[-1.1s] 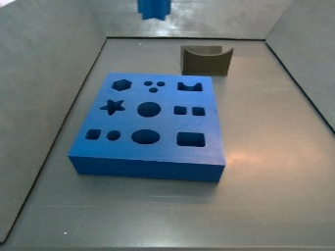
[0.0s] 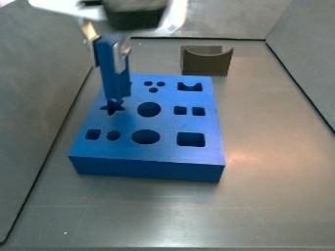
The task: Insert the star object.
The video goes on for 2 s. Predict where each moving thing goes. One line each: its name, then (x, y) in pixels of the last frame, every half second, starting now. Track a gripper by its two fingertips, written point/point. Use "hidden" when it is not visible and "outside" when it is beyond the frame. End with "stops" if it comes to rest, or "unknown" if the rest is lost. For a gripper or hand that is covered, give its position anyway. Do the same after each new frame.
blue star-shaped peg: (113, 68) (108, 76) (105, 83) (109, 91) (103, 106)
blue board with shaped holes: (150, 126) (150, 126) (150, 126) (150, 128) (146, 134)
robot gripper: (120, 72)/(97, 66) (110, 81)/(93, 72) (106, 89)/(90, 78) (109, 97)/(94, 86) (104, 115)/(89, 105)

